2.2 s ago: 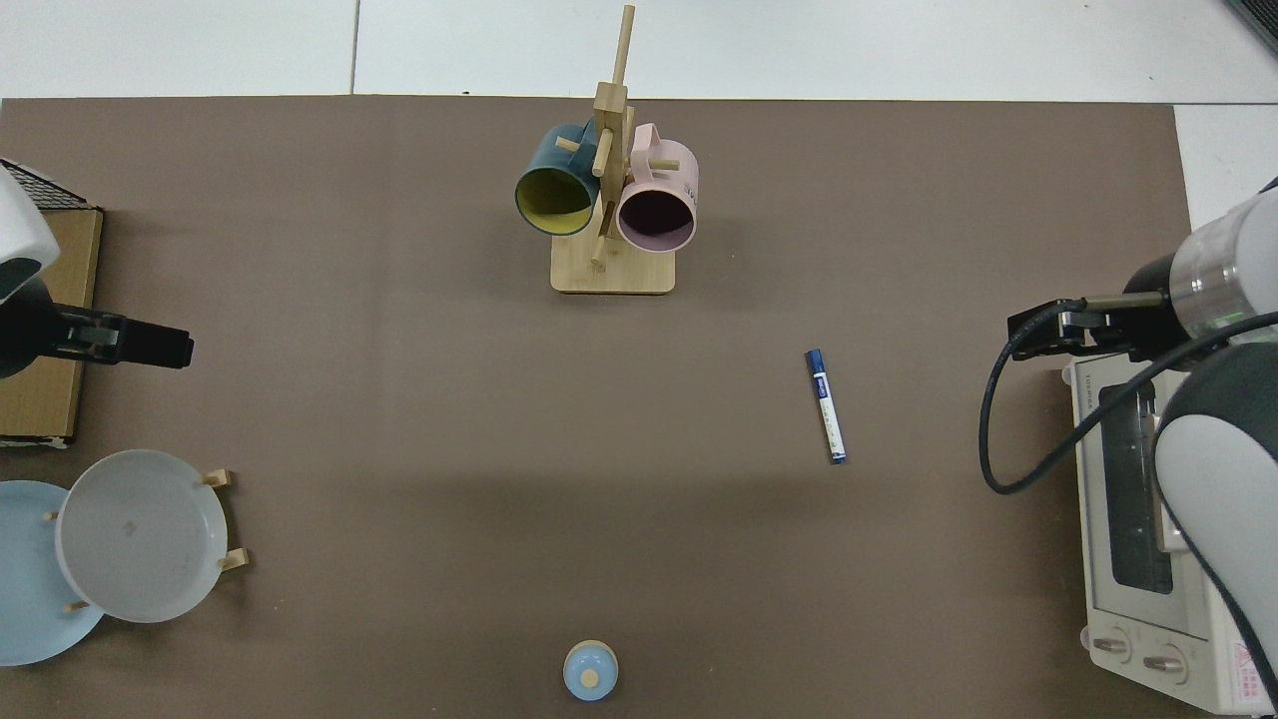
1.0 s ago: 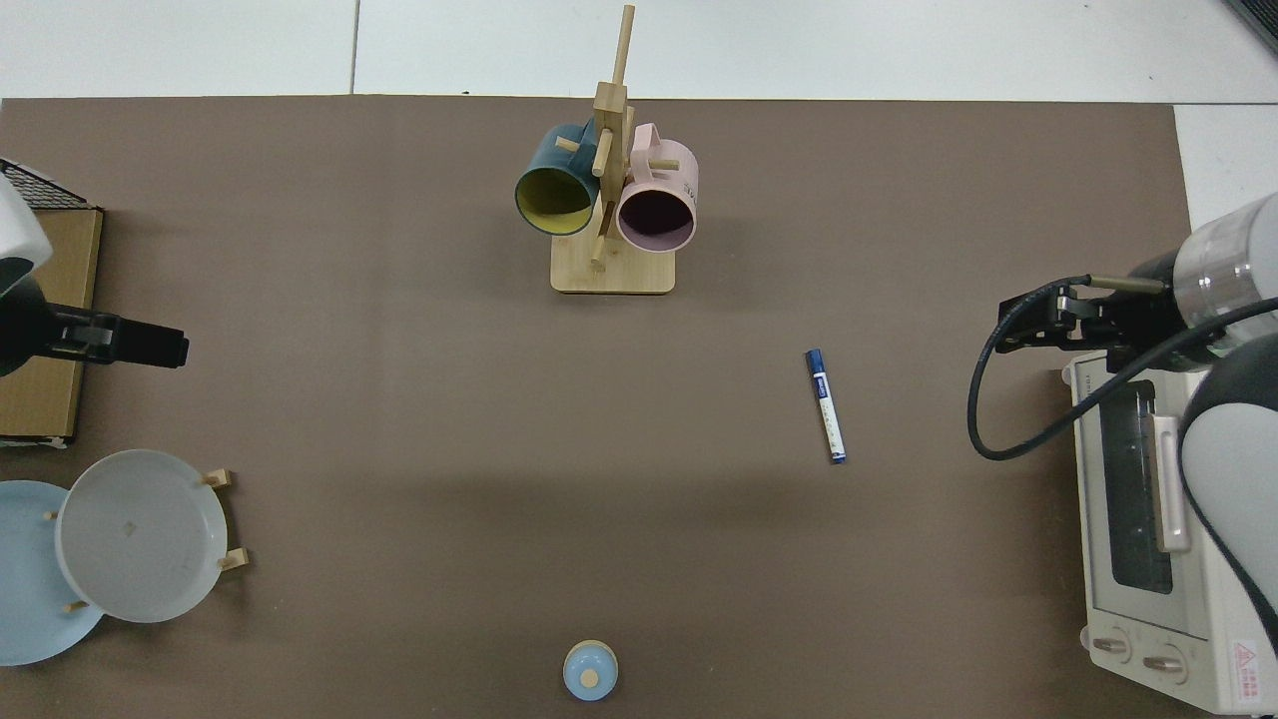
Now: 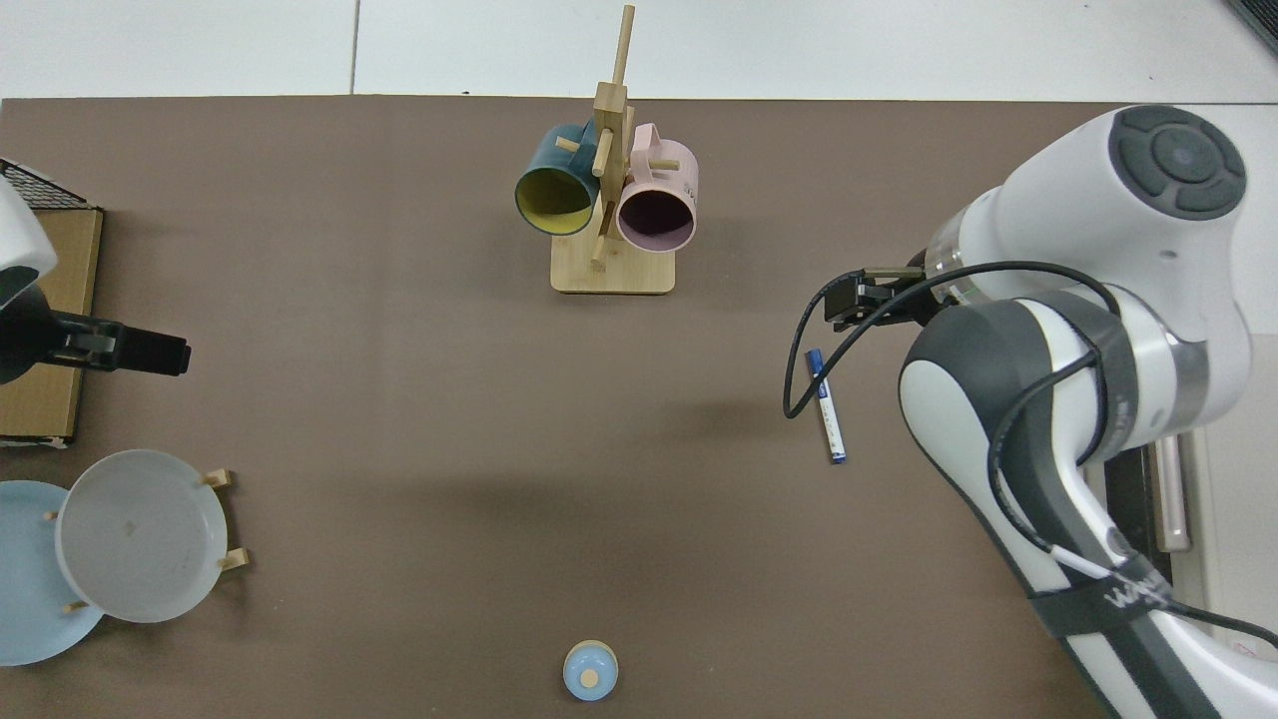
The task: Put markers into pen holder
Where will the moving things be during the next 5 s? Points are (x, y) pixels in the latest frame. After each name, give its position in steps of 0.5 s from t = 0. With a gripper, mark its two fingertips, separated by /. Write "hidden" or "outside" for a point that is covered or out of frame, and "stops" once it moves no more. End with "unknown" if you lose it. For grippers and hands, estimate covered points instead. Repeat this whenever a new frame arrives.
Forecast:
blue and white marker: (827, 407) (827, 407) hidden hidden hidden hidden hidden (843, 401) (817, 403) (740, 410) (650, 418)
robot's left gripper: (181, 360)/(72, 345) (183, 367)/(74, 352) (186, 371)/(78, 357) (188, 374)/(81, 360) (191, 377)/(84, 363) (192, 378)/(86, 364) (193, 379)/(87, 365) (192, 380)/(87, 365) (206, 369)/(100, 351) (237, 368)/(142, 323) (294, 384)/(226, 311)
robot's right gripper: (922, 330)/(837, 324) (880, 347)/(805, 344) (857, 352)/(786, 355) (860, 360)/(793, 364) (847, 363)/(804, 366) (838, 372)/(811, 375) (832, 371)/(820, 372) (844, 339)/(831, 340) (788, 358)/(773, 355) (759, 359)/(745, 352) (689, 379)/(676, 368)

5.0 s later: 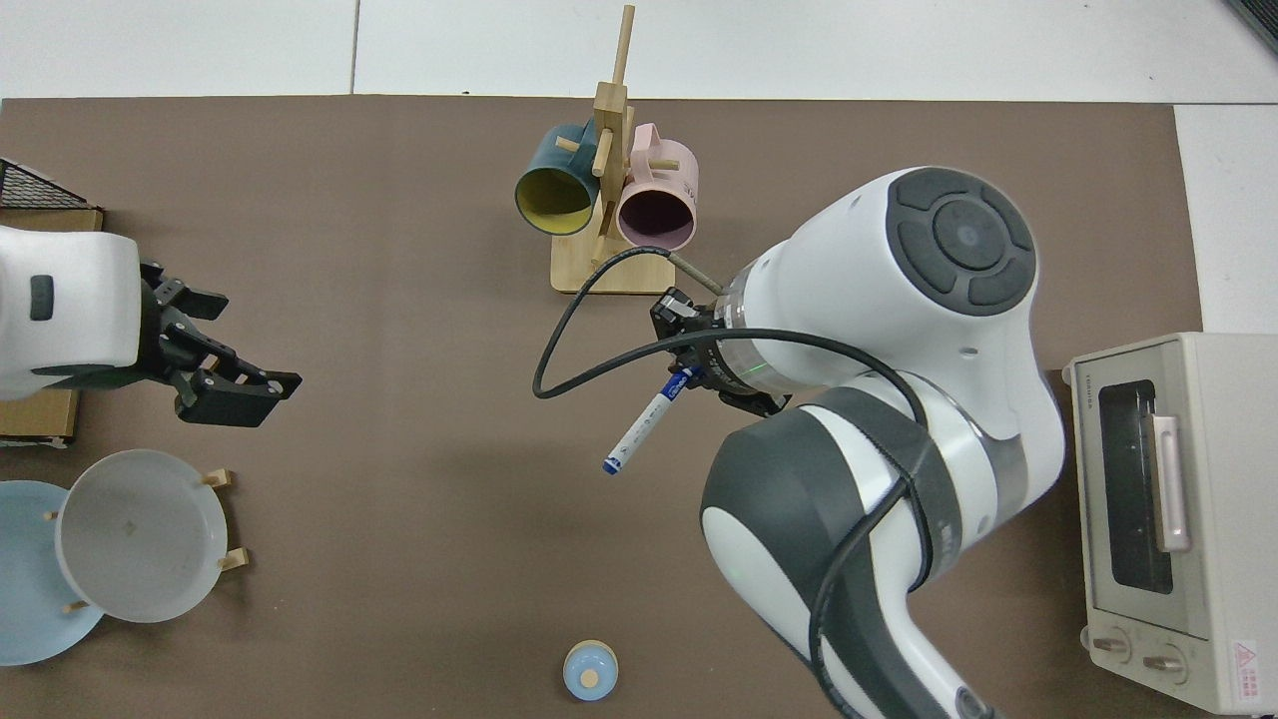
blue and white marker: (651, 417) (596, 425) (572, 417) (566, 419) (566, 417) (570, 410) (561, 405) (494, 391) (369, 371) (205, 358) (54, 343)
robot's left gripper: (292, 383)/(224, 311) (418, 420)/(368, 329) (519, 456)/(475, 360) (553, 470)/(515, 385) (549, 448)/(534, 416) (544, 438)/(536, 420) (532, 438)/(523, 420) (459, 422)/(450, 405) (340, 400)/(331, 384) (146, 386)/(139, 367) outside
robot's right gripper: (691, 379)/(678, 368) (637, 394)/(627, 380) (620, 398)/(612, 383) (616, 400)/(608, 385) (616, 400)/(608, 385) (616, 402)/(605, 382) (667, 430)/(607, 350) (884, 401)/(784, 387) (1016, 350)/(912, 360) (1064, 353)/(956, 360) (1094, 371)/(987, 381)

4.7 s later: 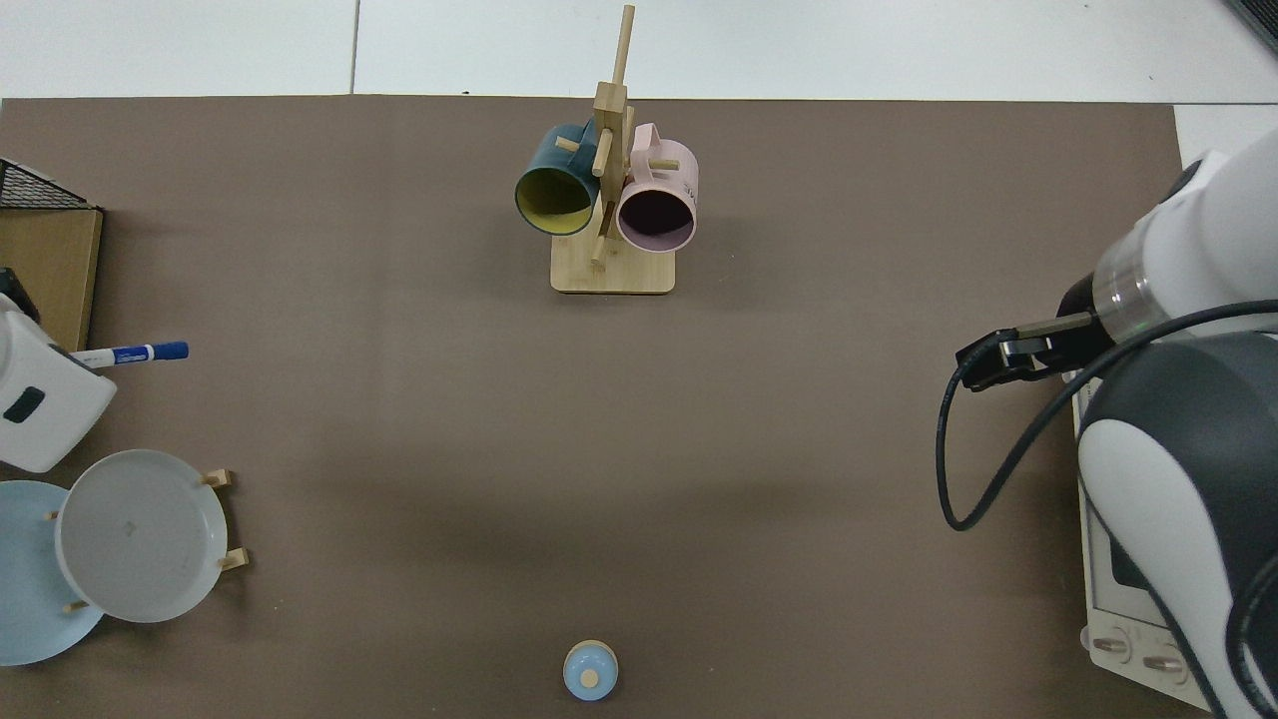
blue and white marker: (120, 355) (2, 334) hidden hidden hidden hidden hidden hidden hidden hidden hidden
robot's left gripper: (46, 380)/(42, 359) outside outside outside outside outside outside outside (30, 320)/outside (196, 305)/(89, 281) (220, 305)/(111, 299)
robot's right gripper: (1084, 365)/(978, 381) (1085, 375)/(979, 383) (1124, 374)/(1018, 375) stops

